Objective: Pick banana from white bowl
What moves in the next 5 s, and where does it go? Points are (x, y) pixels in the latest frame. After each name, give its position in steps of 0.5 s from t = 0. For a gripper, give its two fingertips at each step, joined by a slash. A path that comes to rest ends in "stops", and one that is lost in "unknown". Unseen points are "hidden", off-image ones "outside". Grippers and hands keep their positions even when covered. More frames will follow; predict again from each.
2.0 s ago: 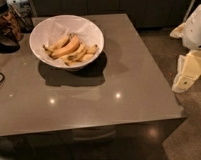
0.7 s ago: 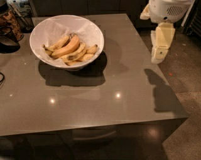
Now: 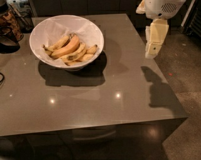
robot gripper: (149, 58)/(137, 12) (133, 49)/(121, 7) (122, 44)/(108, 5) (115, 40)/(102, 4) (109, 35)/(96, 2) (103, 32)/(92, 3) (99, 30)/(90, 8) (97, 33)/(90, 17) (99, 38)/(90, 24) (99, 42)/(88, 29) (96, 43)/(83, 30)

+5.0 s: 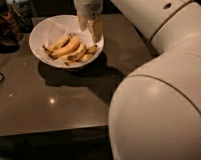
robot gripper: (96, 43)/(83, 30) (93, 41)/(80, 30) (91, 42)/(78, 32) (91, 43)/(78, 33) (91, 44)/(78, 34) (97, 41)/(80, 25) (94, 38)/(80, 27) (93, 40)/(80, 29) (91, 42)/(79, 31) (91, 43)/(78, 34) (91, 44)/(79, 35)

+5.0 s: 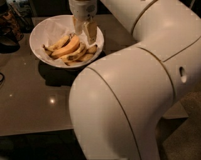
robot gripper: (91, 44)/(79, 35) (91, 45)/(79, 35) (93, 45)/(77, 33) (97, 46)/(74, 29) (100, 47)/(71, 25) (97, 45)/(68, 22) (92, 44)/(65, 20) (86, 43)/(65, 26) (83, 43)/(65, 29) (84, 47)/(68, 34) (83, 52)/(69, 41)

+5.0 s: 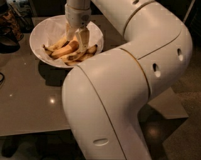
robot gripper: (83, 52)/(69, 41) (82, 54)/(68, 43) (82, 55)/(68, 44) (83, 56)/(68, 44) (83, 55)/(70, 45) (87, 56)/(74, 46) (89, 58)/(76, 48) (89, 58)/(77, 49) (90, 58)/(77, 49) (89, 55)/(76, 46) (86, 52)/(73, 44)

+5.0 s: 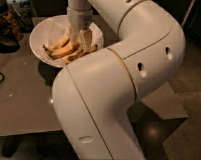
robot gripper: (86, 52)/(73, 44) (86, 53)/(73, 44) (87, 53)/(74, 45) (88, 55)/(76, 47) (89, 55)/(76, 47) (88, 56)/(76, 48) (89, 57)/(76, 49) (88, 57)/(77, 50) (87, 57)/(78, 51) (87, 56)/(78, 51) (87, 55)/(79, 50)

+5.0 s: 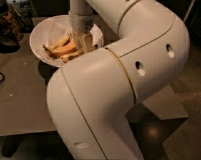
yellow banana with dark spots: (75, 55) (75, 53) (73, 50) (72, 48) (72, 45) (71, 46) (70, 46) (70, 46) (69, 47) (68, 49) (66, 51)
orange-tinted banana: (67, 48) (67, 48) (66, 46) (66, 45) stops
robot gripper: (87, 55)/(79, 50) (86, 52)/(78, 47) (83, 49)/(75, 42) (82, 48)/(74, 41) (81, 45)/(73, 38) (81, 46)/(73, 39) (80, 46)/(73, 39) (80, 48)/(73, 39) (80, 49)/(73, 40) (79, 51)/(71, 42) (77, 53)/(70, 43)

